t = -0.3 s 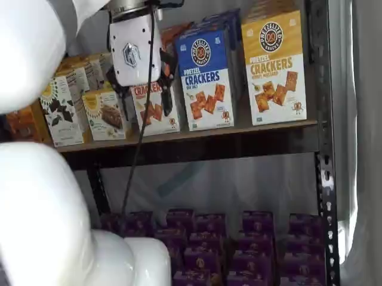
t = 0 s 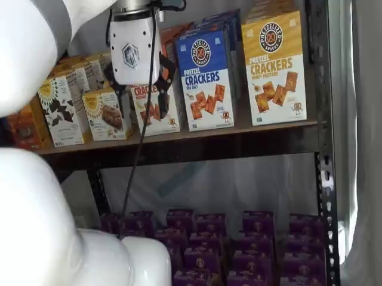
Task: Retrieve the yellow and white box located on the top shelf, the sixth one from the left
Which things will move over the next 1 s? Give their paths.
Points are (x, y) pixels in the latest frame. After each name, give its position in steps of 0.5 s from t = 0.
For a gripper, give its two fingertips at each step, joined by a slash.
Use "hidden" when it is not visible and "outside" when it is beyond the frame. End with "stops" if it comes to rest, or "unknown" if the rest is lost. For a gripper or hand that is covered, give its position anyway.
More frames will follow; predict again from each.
gripper: (127, 113)/(162, 114) (140, 110)/(174, 108) (181, 88)/(215, 82)

